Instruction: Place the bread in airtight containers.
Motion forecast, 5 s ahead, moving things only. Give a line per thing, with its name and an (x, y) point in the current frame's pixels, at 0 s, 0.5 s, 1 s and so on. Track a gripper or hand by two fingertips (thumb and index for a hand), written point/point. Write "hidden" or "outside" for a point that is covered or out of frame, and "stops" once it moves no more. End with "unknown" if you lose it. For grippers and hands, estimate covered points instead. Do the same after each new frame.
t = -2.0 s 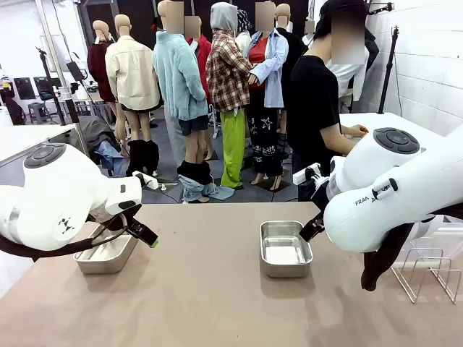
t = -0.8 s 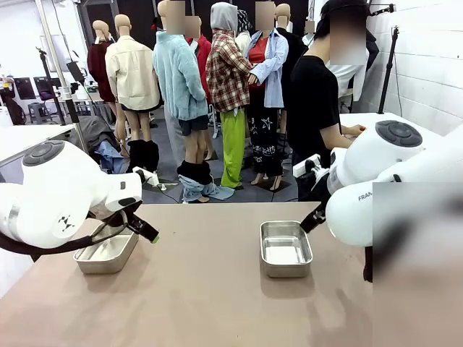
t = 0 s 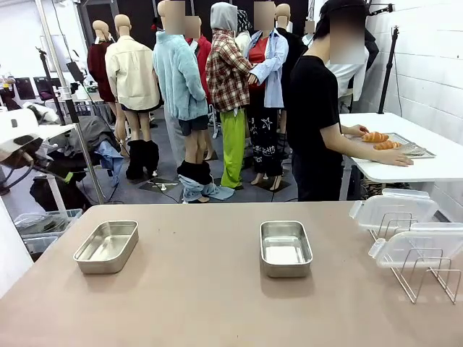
metal baking tray: (391, 147) (391, 147) (391, 147) (388, 147) (378, 148) (359, 146) (328, 150) (285, 160) (250, 171) (239, 177) (230, 182)
golden croissant: (387, 145) (387, 145) (387, 145) (384, 145) (374, 145) (354, 142) (316, 147) (268, 158) (236, 166) (223, 171) (211, 177)
golden croissant: (375, 137) (375, 137) (375, 137) (374, 137) (370, 138) (359, 136) (333, 142) (300, 153) (276, 168) (269, 172) (261, 176)
metal tongs: (403, 151) (403, 151) (403, 151) (399, 152) (385, 152) (361, 149) (313, 153) (254, 160) (213, 165) (197, 170) (183, 176)
hand on the left: (404, 153)/(413, 162) (404, 153)/(413, 162) (403, 153)/(412, 162) (396, 154)/(406, 162) (376, 155)/(385, 163) (349, 152)/(355, 160) (301, 155)/(300, 165) (240, 160)/(234, 169) (205, 161)/(200, 168) (191, 166)/(185, 171) (177, 172)/(171, 175)
hand on the right: (364, 134)/(369, 131) (364, 134)/(369, 131) (363, 134)/(369, 131) (361, 133)/(367, 130) (363, 133)/(368, 131) (358, 131)/(364, 130) (340, 134)/(346, 135) (319, 152)/(326, 151) (299, 172)/(306, 172) (294, 174)/(302, 175) (288, 176)/(297, 178)

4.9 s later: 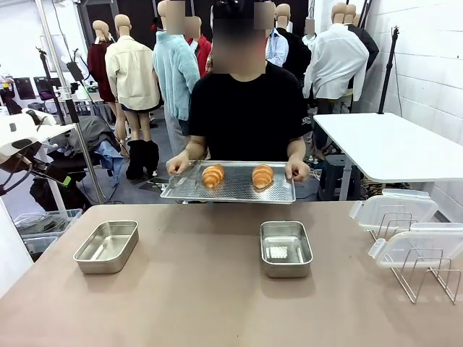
metal baking tray: (231, 181) (227, 186) (221, 189) (225, 189) (236, 185) (246, 181) (251, 179) (253, 178) stops
golden croissant: (213, 176) (206, 180) (201, 185) (205, 184) (215, 180) (225, 176) (230, 174) stops
golden croissant: (263, 176) (257, 178) (252, 182) (255, 182) (265, 179) (275, 175) (279, 173) stops
metal tongs: (184, 175) (177, 180) (173, 184) (178, 182) (189, 178) (200, 173) (206, 171) stops
hand on the left: (179, 171)/(173, 173) (169, 178)/(164, 181) (164, 182)/(158, 187) (170, 181)/(163, 186) (180, 177)/(174, 181) (191, 174)/(184, 177) (196, 172)/(189, 176) stops
hand on the right: (289, 176)/(298, 178) (283, 177)/(292, 178) (278, 181)/(287, 182) (280, 181)/(289, 182) (288, 179)/(298, 180) (296, 176)/(306, 177) (300, 174)/(310, 176) (301, 173)/(312, 175) stops
robot's left gripper: (67, 182)/(39, 172) (67, 182)/(39, 172) (67, 182)/(39, 172) (67, 182)/(39, 172) (80, 173)/(53, 162) (83, 164)/(57, 148) (80, 198)/(56, 187) (88, 223)/(64, 215) (92, 220)/(68, 212) (105, 235)/(82, 230) (108, 237)/(84, 232)
robot's right gripper: outside outside outside outside outside (419, 93)/(378, 105) (353, 164)/(316, 168) (344, 182)/(309, 185) (342, 185)/(307, 188) (319, 229)/(286, 232) (321, 246)/(289, 249)

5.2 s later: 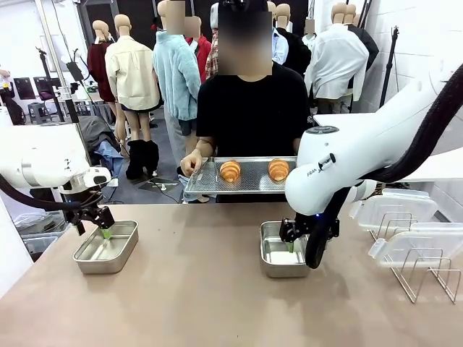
rectangular steel container: (106, 247) (105, 247) (103, 248) (102, 249) (103, 245) (106, 232) (109, 220) (112, 216) stops
rectangular steel container: (286, 249) (285, 250) (284, 250) (284, 251) (286, 244) (292, 226) (297, 209) (305, 203) stops
metal tongs: (207, 169) (207, 169) (206, 168) (205, 167) (204, 167) (203, 168) (203, 169) (204, 165) (213, 150) (220, 152) (227, 156)
hand on the left: (197, 169)/(190, 174) (196, 168)/(189, 173) (196, 168)/(189, 173) (195, 167)/(188, 172) (197, 167)/(189, 171) (204, 167)/(191, 171) (211, 168)/(194, 170) (213, 165)/(197, 167) (218, 148)/(205, 155) (226, 152)/(214, 158) (231, 150)/(224, 156)
robot's left gripper: (107, 239)/(84, 235) (103, 244)/(85, 241) (96, 247)/(90, 246) (94, 246)/(93, 246) (94, 247)/(93, 247) (96, 244)/(95, 244) (99, 217)/(97, 217) (102, 214)/(101, 214) stops
robot's right gripper: (322, 249)/(290, 251) (314, 251)/(292, 252) (306, 253)/(301, 253) (304, 253)/(303, 253) (304, 253)/(303, 253) (304, 252)/(303, 252) (313, 216)/(311, 216) (327, 208)/(326, 208) stops

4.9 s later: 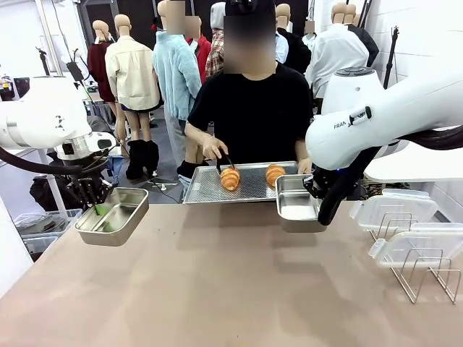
rectangular steel container: (302, 203) (302, 203) (302, 203) (302, 203) (302, 203) (302, 203) (301, 211) (299, 225) (297, 239) stops
metal baking tray: (250, 182) (251, 184) (254, 187) (249, 187) (241, 187) (233, 187) (233, 186) (240, 185) (246, 184) stops
golden croissant: (230, 179) (260, 162) (294, 195) (294, 205) (294, 205) (294, 205) (292, 212) (290, 226) (288, 239) stops
golden croissant: (276, 176) (276, 177) (279, 178) (275, 179) (266, 179) (257, 179) (258, 178) (265, 178) (271, 177) (274, 177) (275, 177)
metal tongs: (223, 158) (246, 151) (271, 167) (242, 158) (216, 174) (209, 175) (210, 175) (219, 175) (227, 174) (230, 174) (231, 174)
hand on the left: (227, 153)/(219, 158) (245, 142)/(242, 148) (270, 154)/(268, 161) (244, 150)/(237, 158) (219, 167)/(208, 174) (211, 169)/(201, 176) (213, 169)/(203, 176) (221, 168)/(210, 176) (229, 167)/(218, 175) (232, 167)/(221, 174) (233, 167)/(221, 175)
hand on the right: (300, 174)/(307, 176) (301, 174)/(308, 176) (303, 174)/(310, 177) (301, 175)/(307, 178) (291, 175)/(298, 178) (282, 176)/(289, 179) (282, 177)/(289, 179) (289, 177)/(296, 180) (295, 178)/(303, 180) (298, 177)/(306, 179) (299, 177)/(306, 179)
robot's right gripper: (324, 208)/(323, 208) (324, 208)/(323, 208) (324, 208)/(323, 208) (324, 208)/(323, 208) (324, 208)/(323, 208) (324, 208)/(323, 208) (324, 208)/(323, 208) (321, 232)/(319, 232) (316, 245)/(314, 245) (316, 245)/(314, 245) (320, 242)/(309, 241)

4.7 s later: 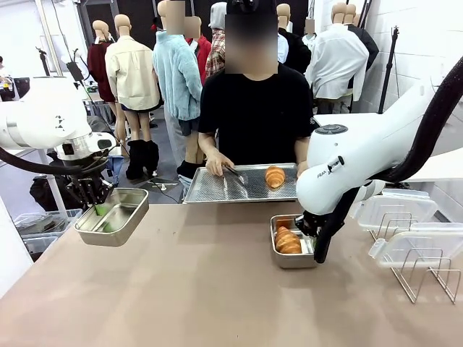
golden croissant: (275, 176) (275, 178) (276, 178) (275, 178) (275, 178) (275, 178) (267, 176) (207, 171) (131, 183) (121, 213) (121, 213)
metal tongs: (231, 173) (231, 175) (231, 176) (231, 176) (234, 173) (244, 169) (248, 165) (200, 162) (143, 160) (153, 164) (211, 173)
hand on the left: (233, 166)/(221, 174) (233, 167)/(221, 176) (234, 168)/(221, 178) (234, 167)/(221, 177) (236, 164)/(225, 175) (244, 160)/(236, 172) (246, 156)/(243, 169) (200, 152)/(203, 164) (144, 148)/(157, 160) (154, 152)/(166, 165) (209, 163)/(209, 173)
robot's right gripper: (316, 245)/(314, 245) (323, 239)/(305, 239) (333, 211)/(301, 211) (380, 169)/(343, 172) (394, 166)/(356, 170) stops

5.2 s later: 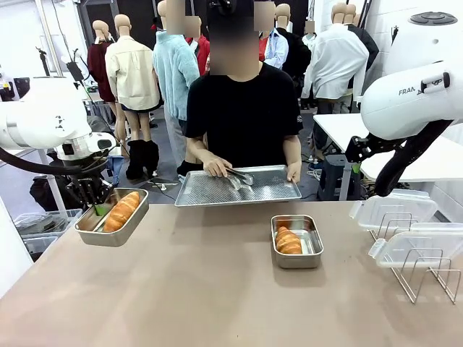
rectangular steel container: (112, 217) (112, 217) (112, 219) (115, 225) (122, 242) (125, 244) stops
metal baking tray: (238, 186) (229, 186) (225, 187) (225, 187) (227, 186) (218, 185) (220, 184) (240, 179) (277, 166) (314, 153) (350, 144)
golden croissant: (122, 213) (122, 213) (122, 214) (125, 221) (132, 238) (135, 239) stops
metal tongs: (234, 177) (226, 178) (223, 179) (224, 179) (227, 179) (220, 178) (221, 178) (238, 173) (274, 160) (310, 149) (345, 141)
hand on the left: (231, 167)/(226, 176) (222, 169)/(216, 178) (218, 169)/(212, 179) (219, 170)/(213, 180) (216, 171)/(209, 181) (184, 175)/(177, 181) (175, 180)/(166, 183) (197, 179)/(188, 182) (241, 169)/(236, 176) (292, 159)/(290, 167) (338, 150)/(340, 156)
hand on the right: (289, 179)/(296, 181) (280, 179)/(287, 181) (275, 179)/(283, 182) (275, 179)/(282, 182) (276, 180)/(283, 182) (270, 181)/(276, 185) (271, 180)/(278, 184) (287, 172)/(293, 174) (314, 156)/(319, 157) (329, 140)/(334, 140) (335, 131)/(340, 131)
robot's left gripper: (102, 215)/(101, 215) (102, 215)/(101, 215) (102, 215)/(101, 215) (104, 225)/(103, 225) (112, 243)/(111, 243) (114, 243)/(112, 243) (114, 245)/(113, 245) (118, 249)/(107, 248) (120, 231)/(96, 230) (90, 204)/(62, 200) (76, 207)/(47, 205)

